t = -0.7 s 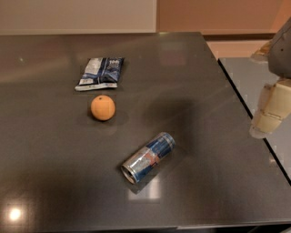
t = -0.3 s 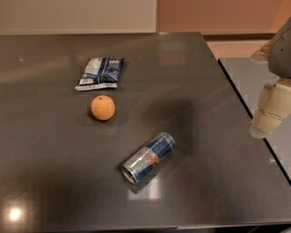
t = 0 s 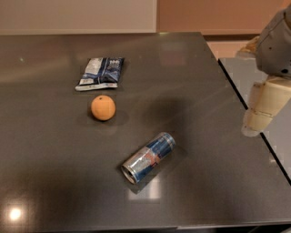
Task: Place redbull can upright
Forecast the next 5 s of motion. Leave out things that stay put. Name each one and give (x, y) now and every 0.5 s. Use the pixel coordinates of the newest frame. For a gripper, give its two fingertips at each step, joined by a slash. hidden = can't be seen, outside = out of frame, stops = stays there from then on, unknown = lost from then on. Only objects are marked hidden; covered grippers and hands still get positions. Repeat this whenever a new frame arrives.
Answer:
blue and silver Red Bull can: (148, 157) (148, 157) (148, 157) (148, 157) (148, 157) (148, 158) (148, 158) (148, 157) (146, 152) (144, 134) (137, 118)
robot gripper: (237, 56)/(249, 133) (197, 57)/(222, 132) (162, 70)/(199, 145) (133, 92)/(182, 165) (113, 119)/(171, 186) (117, 135)/(162, 184) (121, 151)/(152, 183) (123, 160)/(145, 180) (123, 154)/(142, 173) (120, 129)/(141, 152) (115, 104)/(133, 132)

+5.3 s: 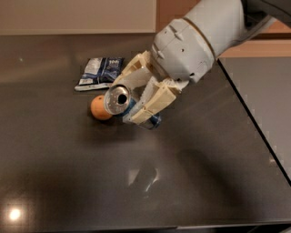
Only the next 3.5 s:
blue and silver Red Bull can: (132, 108) (139, 109) (147, 110) (152, 112) (158, 114) (162, 115) (163, 116) (164, 116)
robot gripper: (113, 89)/(127, 121) (126, 86)/(135, 117) (139, 84)/(143, 113) (146, 86)/(149, 114) (154, 89)/(155, 114) (159, 91)/(160, 115) (161, 92)/(162, 115) (163, 93)/(163, 115)

